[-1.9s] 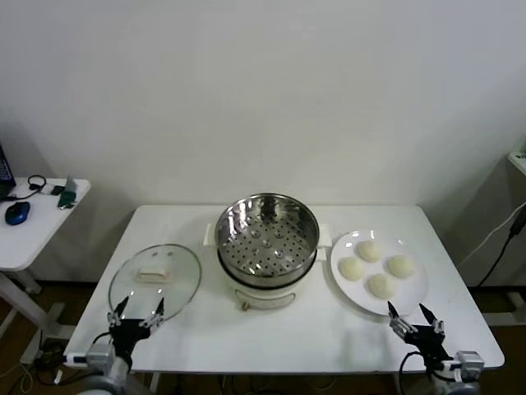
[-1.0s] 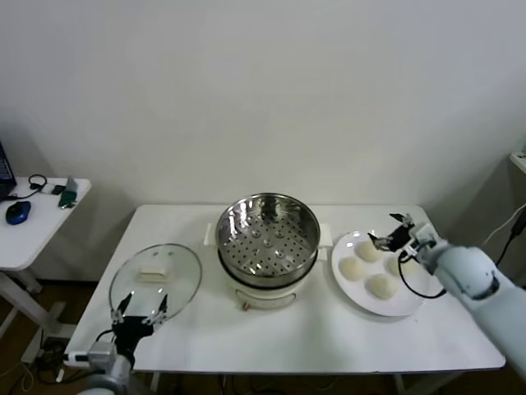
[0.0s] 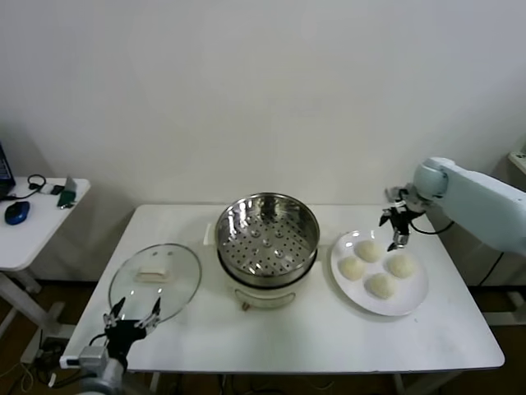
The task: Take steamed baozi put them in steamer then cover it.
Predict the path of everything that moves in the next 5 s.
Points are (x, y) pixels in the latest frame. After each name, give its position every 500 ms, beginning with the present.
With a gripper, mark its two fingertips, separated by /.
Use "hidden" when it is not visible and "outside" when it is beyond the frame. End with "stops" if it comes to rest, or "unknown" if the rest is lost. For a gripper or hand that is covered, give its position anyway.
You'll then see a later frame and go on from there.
white baozi: (368, 251) (368, 251) (366, 250) (365, 248) (364, 215) (328, 215) (293, 215) (270, 217) (268, 219) stops
robot's left gripper: (123, 300)/(158, 300) (125, 306)/(158, 305) (125, 309)/(159, 309) (125, 311)/(159, 311) (125, 312)/(159, 311) (125, 307)/(159, 307) (120, 297)/(155, 297) (115, 296)/(150, 295) (115, 295)/(151, 294) (118, 292)/(153, 293) (120, 292)/(155, 292)
robot's right gripper: (382, 227)/(390, 252) (370, 236)/(377, 259) (369, 240)/(375, 263) (367, 237)/(373, 258) (357, 192)/(368, 213) (303, 173)/(326, 191) (270, 206)/(295, 215) (260, 217)/(283, 225) (257, 206)/(284, 218) (326, 183)/(346, 207) (372, 230)/(382, 258)

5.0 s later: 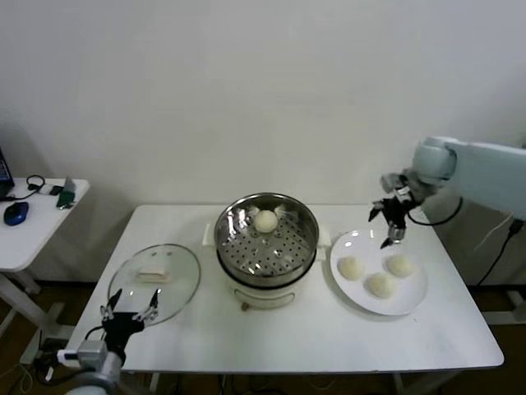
white baozi: (351, 267) (351, 267) (349, 266) (353, 249) (308, 236) (263, 224) (246, 235) (242, 241) stops
robot's left gripper: (120, 292)/(155, 292) (116, 299)/(151, 299) (114, 301)/(149, 300) (114, 301)/(149, 301) (116, 298)/(151, 297) (113, 297)/(148, 296) (113, 299)/(148, 298) (110, 299)/(146, 297) (111, 294)/(147, 293) (112, 290)/(148, 289) (109, 294)/(145, 293)
robot's right gripper: (372, 230)/(382, 258) (358, 252)/(366, 278) (349, 257)/(354, 279) (352, 232)/(358, 253) (308, 181)/(316, 205) (255, 211)/(264, 234) (240, 230)/(249, 252) (238, 226)/(248, 252) (297, 194)/(308, 222) (382, 232)/(392, 260) (385, 264)/(394, 293)

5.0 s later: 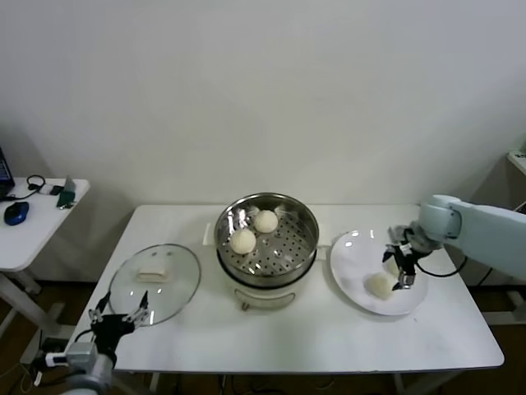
white baozi: (381, 286) (381, 286) (378, 273) (358, 231) (307, 197) (283, 235) (266, 260) stops
robot's left gripper: (109, 294)/(145, 293) (110, 296)/(146, 294) (111, 296)/(147, 295) (108, 295)/(145, 294) (105, 293)/(142, 292) (102, 291)/(139, 290) (102, 292)/(140, 291) (102, 292)/(140, 291) (101, 290)/(139, 289) (99, 291)/(136, 290) (97, 296)/(135, 295)
robot's right gripper: (385, 264)/(394, 293) (380, 274)/(388, 302) (379, 272)/(386, 296) (356, 210)/(370, 233) (288, 198)/(313, 214) (262, 246)/(290, 254) (255, 260)/(282, 267) (257, 247)/(288, 255) (326, 188)/(352, 209) (396, 215)/(413, 241) (402, 245)/(416, 270)

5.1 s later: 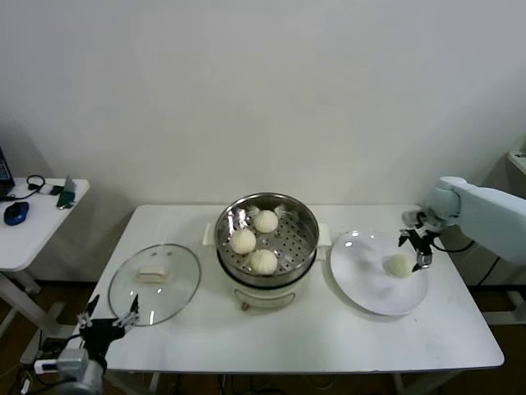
white baozi: (400, 266) (399, 265) (397, 263) (395, 246) (353, 210) (322, 204) (305, 221) (288, 239) stops
robot's left gripper: (97, 297)/(135, 296) (101, 299)/(138, 298) (102, 298)/(140, 297) (101, 295)/(138, 294) (104, 288)/(142, 288) (102, 283)/(140, 283) (97, 284)/(136, 283) (96, 284)/(135, 283) (98, 284)/(136, 282) (102, 274)/(140, 273) (102, 263)/(140, 265)
robot's right gripper: (402, 248)/(415, 273) (396, 254)/(407, 279) (396, 253)/(406, 277) (395, 243)/(404, 265) (357, 191)/(370, 215) (299, 196)/(310, 221) (284, 220)/(295, 243) (285, 228)/(297, 252) (284, 204)/(292, 233) (308, 137)/(291, 162) (385, 151)/(358, 166)

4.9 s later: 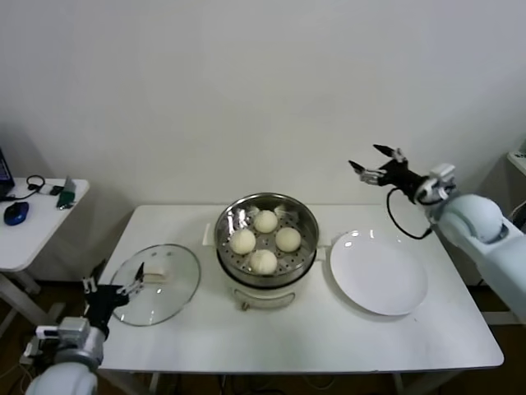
glass lid with white handle: (155, 285) (155, 285) (155, 285) (155, 285) (155, 285) (155, 285) (153, 281) (147, 271) (156, 240) (195, 221) (256, 223)
robot's left gripper: (104, 263)/(141, 265) (90, 259)/(128, 267) (95, 262)/(122, 278) (130, 271)/(143, 287) (140, 262)/(148, 279) (138, 257)/(145, 273) (142, 261)/(144, 267) (139, 257)/(140, 258) (116, 216)/(117, 218) (169, 197)/(171, 199) (239, 197)/(240, 199)
robot's right gripper: (375, 146)/(349, 162) (416, 225)/(386, 234) (419, 290)/(387, 294) (416, 306)/(383, 307) (420, 310)/(386, 310) (422, 310)/(387, 310) (418, 309)/(384, 309) (420, 308)/(385, 308) (418, 307)/(383, 307) (415, 305)/(380, 305) (421, 309)/(386, 309)

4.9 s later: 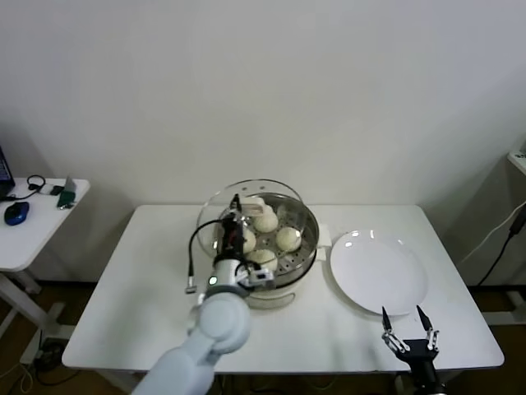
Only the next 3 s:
glass lid with white handle: (251, 221) (277, 230) (266, 233) stops
robot's left gripper: (227, 197)/(228, 199) (263, 204)/(263, 206) (258, 207)/(259, 209) (258, 211)/(259, 213) (260, 208)/(262, 220) (244, 203)/(256, 227) (173, 227)/(203, 244)
robot's right gripper: (419, 307)/(384, 308) (427, 313)/(392, 311) (429, 316)/(393, 314) (426, 316)/(391, 315) (423, 314)/(388, 314) (422, 309)/(388, 308) (423, 299)/(388, 298)

